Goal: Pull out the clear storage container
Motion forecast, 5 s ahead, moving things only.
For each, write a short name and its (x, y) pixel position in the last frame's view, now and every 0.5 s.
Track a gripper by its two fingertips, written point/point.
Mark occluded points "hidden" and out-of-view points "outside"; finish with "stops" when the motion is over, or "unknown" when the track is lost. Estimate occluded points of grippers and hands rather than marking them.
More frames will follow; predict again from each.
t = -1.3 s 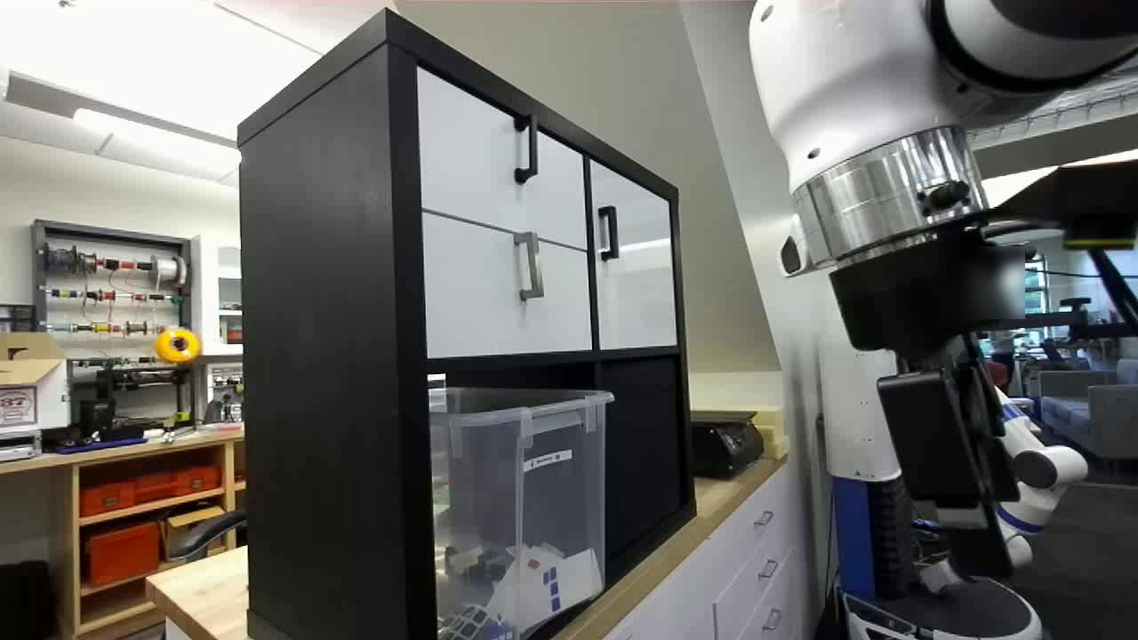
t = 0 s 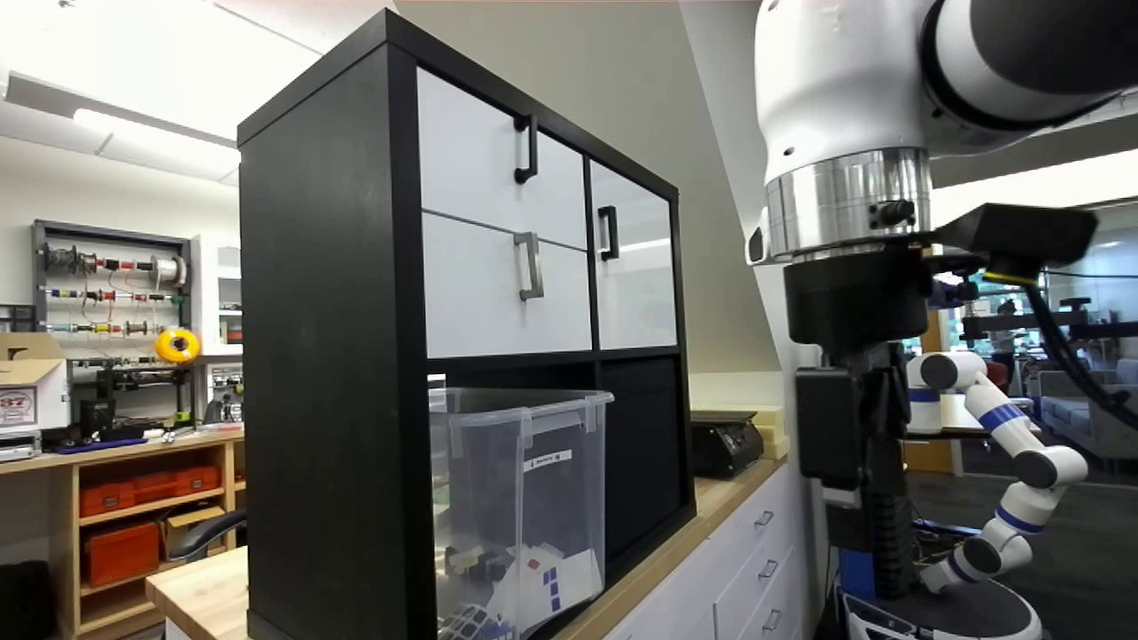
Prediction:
black robot gripper: (853, 549)/(884, 533) (758, 540)/(781, 500) (708, 530)/(720, 480) (681, 520)/(680, 468) (654, 510)/(640, 455) (638, 491)/(624, 437) (617, 473)/(604, 420) (586, 464)/(576, 410) (566, 462)/(556, 409) (546, 461)/(536, 408) (540, 459)/(529, 405)

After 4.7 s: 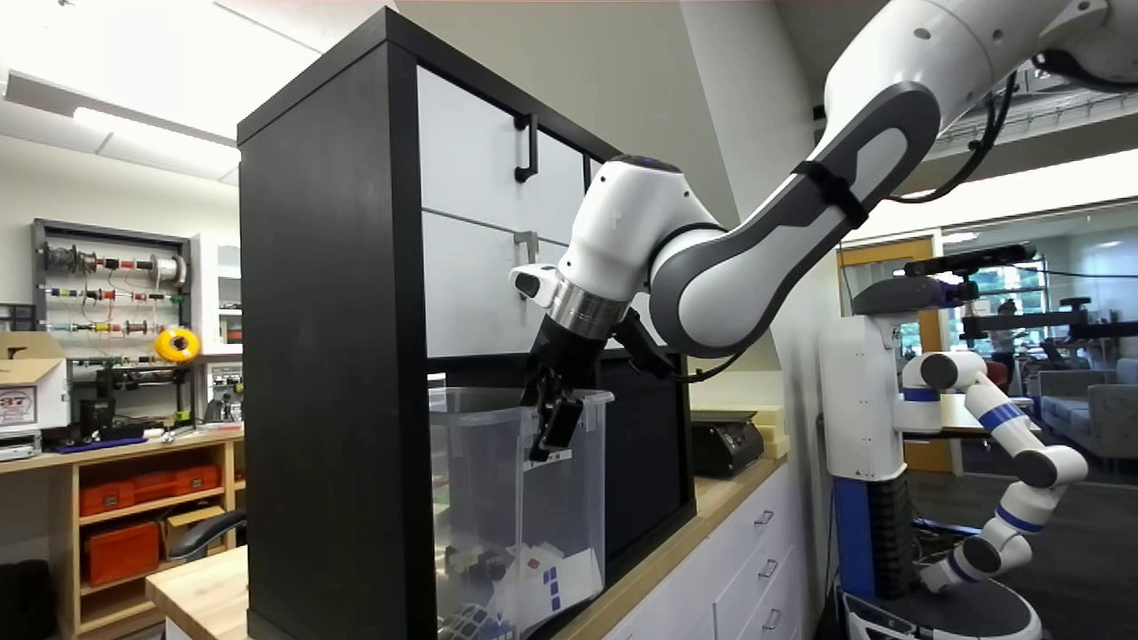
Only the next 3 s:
clear plastic storage container: (501, 508) (505, 508) (508, 507) (532, 518) stops
black robot gripper: (537, 460)/(526, 407) (543, 457)/(532, 403) (549, 454)/(538, 399) (617, 475)/(569, 407) (641, 470)/(594, 411) (627, 444)/(592, 398) (642, 443)/(602, 390)

